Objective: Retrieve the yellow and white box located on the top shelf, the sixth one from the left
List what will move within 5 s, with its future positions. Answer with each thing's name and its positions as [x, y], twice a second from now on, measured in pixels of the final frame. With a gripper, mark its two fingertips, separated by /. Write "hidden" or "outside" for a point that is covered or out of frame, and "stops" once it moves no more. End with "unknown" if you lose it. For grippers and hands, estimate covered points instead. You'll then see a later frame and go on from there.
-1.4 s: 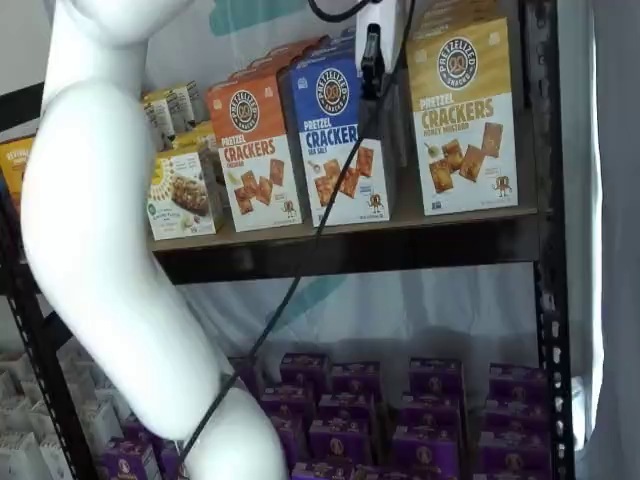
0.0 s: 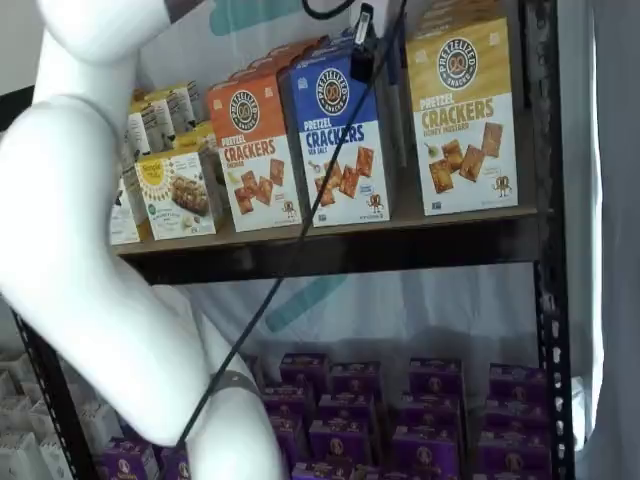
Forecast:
gripper: [363, 77]/[381, 23] [390, 64]/[405, 10] [411, 60]/[423, 7] [417, 60]/[426, 14] [415, 64]/[423, 18] [424, 67]/[429, 24] [426, 75]/[430, 35] [429, 73]/[432, 41] [431, 75]/[434, 46] [433, 76]/[436, 49] [433, 76]/[435, 53]

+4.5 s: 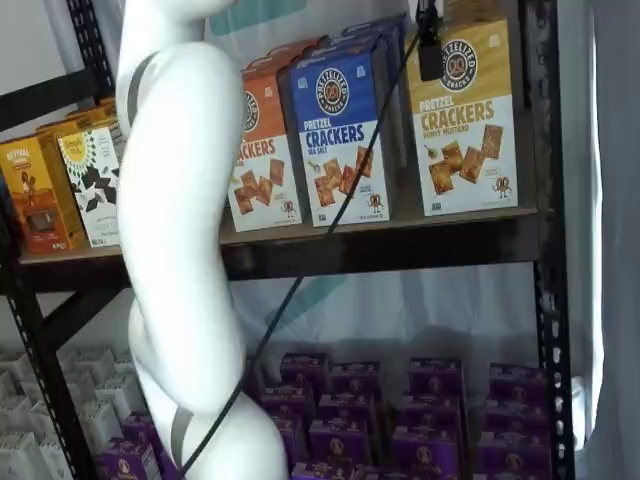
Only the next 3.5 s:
yellow and white pretzel crackers box: [463, 119] [463, 119] [463, 119] [463, 118] [461, 117] [457, 114] [439, 115] [417, 131]
gripper: [433, 76]/[436, 49] [433, 76]/[435, 53] [433, 75]/[435, 54] [434, 74]/[435, 55] [432, 73]/[434, 54] [428, 68]/[431, 50] [410, 66]/[414, 47] [383, 82]/[389, 62]

